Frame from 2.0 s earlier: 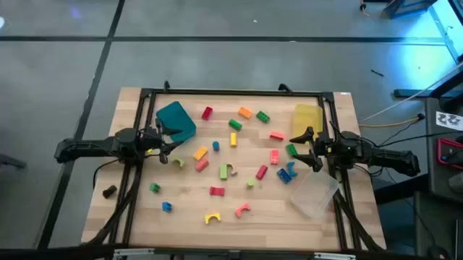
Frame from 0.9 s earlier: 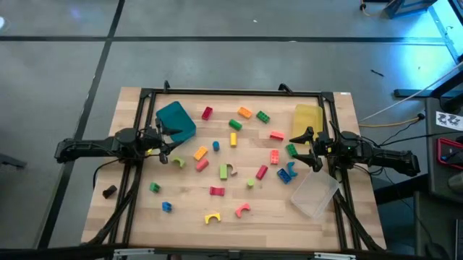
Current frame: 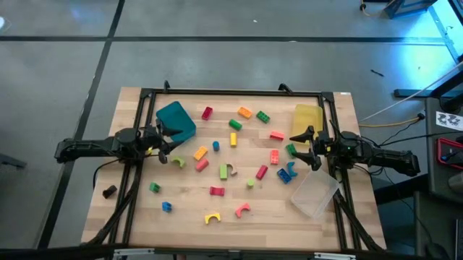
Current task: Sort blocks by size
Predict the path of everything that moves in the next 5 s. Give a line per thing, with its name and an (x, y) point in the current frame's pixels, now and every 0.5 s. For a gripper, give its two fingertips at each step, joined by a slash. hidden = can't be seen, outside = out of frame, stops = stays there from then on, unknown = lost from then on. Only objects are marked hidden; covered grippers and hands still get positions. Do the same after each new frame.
coral studded brick: (277, 136) (277, 136) (277, 136) (277, 136) (277, 136) (277, 135) hidden (309, 124) (310, 128) stops
robot's left gripper: (183, 133)/(184, 140) (183, 132)/(184, 139) (183, 131)/(184, 139) (183, 131)/(184, 139) (183, 131)/(184, 139) (183, 131)/(184, 139) (183, 132)/(184, 139) (183, 132)/(184, 139) (183, 131)/(184, 138) (183, 132)/(184, 141) (191, 146)/(191, 155)
robot's right gripper: (291, 153)/(289, 139) (295, 142)/(295, 128) (279, 135)/(286, 121) (274, 137)/(280, 125) (276, 138)/(280, 130) (277, 134)/(278, 131) (288, 128)/(289, 124) (305, 124)/(306, 119) (305, 125)/(307, 118) (299, 123)/(302, 115) (281, 124)/(283, 117)

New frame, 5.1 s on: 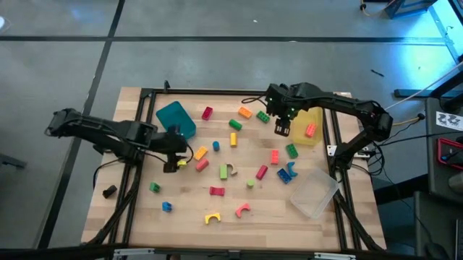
robot's left gripper: (187, 147)/(187, 156) (176, 156)/(174, 164) (177, 156)/(175, 164) (176, 157)/(174, 164) (181, 159)/(180, 163) (179, 136)/(178, 141) (170, 121)/(171, 126) (171, 119)/(175, 125) stops
robot's right gripper: (279, 124)/(281, 117) (264, 125)/(266, 119) (257, 125)/(257, 118) (257, 125)/(258, 118) (257, 125)/(257, 118) (249, 131)/(248, 124) (242, 154)/(240, 146) (224, 148)/(223, 140) (213, 149)/(213, 141) (212, 145)/(214, 133) (213, 152)/(214, 139)

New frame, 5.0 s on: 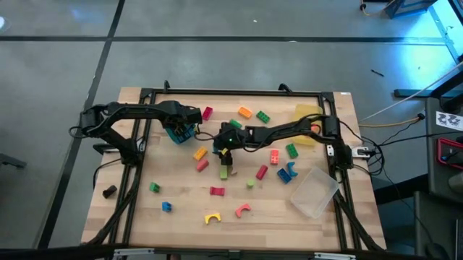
robot's left gripper: (172, 119)/(177, 126) (172, 119)/(177, 126) (172, 117)/(176, 124) (192, 113)/(197, 119) (204, 121)/(209, 127) (211, 131)/(215, 139) (215, 153)/(217, 162) (222, 180)/(221, 190) (221, 186)/(219, 196) (220, 186)/(219, 195) (224, 186)/(223, 195)
robot's right gripper: (213, 152)/(214, 139) (214, 148)/(214, 141) (222, 144)/(222, 138) (259, 149)/(260, 142) (280, 173)/(279, 166) (311, 188)/(311, 181) (312, 194)/(312, 184) (318, 191)/(318, 181) (313, 185)/(313, 175) (300, 182)/(300, 172) (294, 184)/(293, 173)

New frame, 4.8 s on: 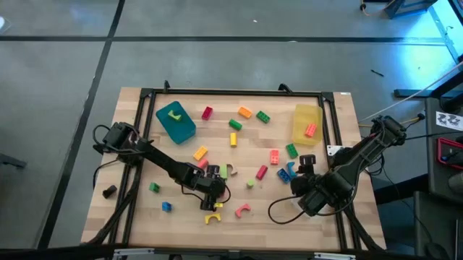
red arch block: (217, 191) hidden hidden hidden hidden hidden (174, 128) stops
robot's left gripper: (223, 186)/(221, 195) (225, 188)/(224, 193) (228, 178)/(228, 183) (192, 123)/(195, 127) (178, 114)/(181, 117) (175, 113)/(182, 118) (181, 114)/(188, 118) stops
robot's right gripper: (297, 183)/(296, 173) (287, 186)/(286, 176) (284, 189)/(283, 178) (277, 192)/(276, 181) (269, 190)/(267, 179) (261, 190)/(257, 181) (254, 188)/(249, 179) (252, 190)/(247, 181) (252, 186)/(249, 177) (257, 182)/(257, 173) (258, 183)/(258, 174)

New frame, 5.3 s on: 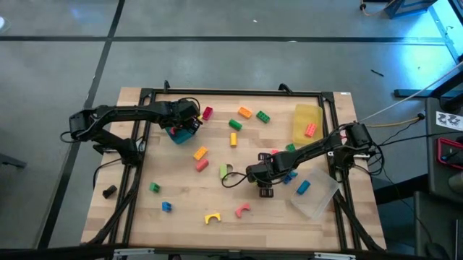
robot's right gripper: (259, 182)/(259, 176) (275, 180)/(274, 174) (302, 186)/(301, 180) (315, 191)/(314, 181) (317, 180)/(315, 169) (288, 164)/(282, 156) (281, 159)/(273, 155) (278, 160)/(270, 156) (276, 157)/(271, 153) (274, 153)/(270, 148) (288, 141)/(285, 135)

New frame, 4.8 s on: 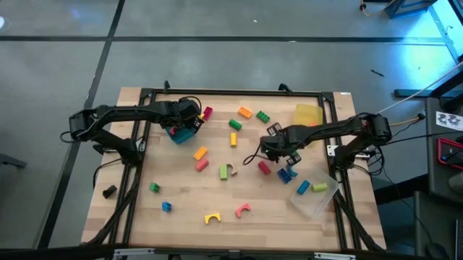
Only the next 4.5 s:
dark green cylinder block: (235, 125) (235, 125) (235, 125) (235, 125) (235, 125) (235, 125) (235, 125) (234, 126) (239, 124) (269, 143)
robot's left gripper: (184, 113)/(191, 118) (184, 113)/(191, 118) (184, 113)/(191, 118) (184, 113)/(191, 118) (187, 112)/(194, 116) (188, 113)/(195, 118) (189, 114)/(196, 119) (189, 114)/(196, 119) (189, 114)/(196, 119) (196, 111)/(202, 116)
robot's right gripper: (282, 146)/(279, 141) (299, 129)/(298, 123) (309, 127)/(309, 119) (302, 124)/(304, 114) (260, 116)/(264, 108) (239, 125)/(242, 117) (237, 127)/(240, 120) (237, 130)/(239, 124) (242, 129)/(244, 123) (273, 149)/(274, 143)

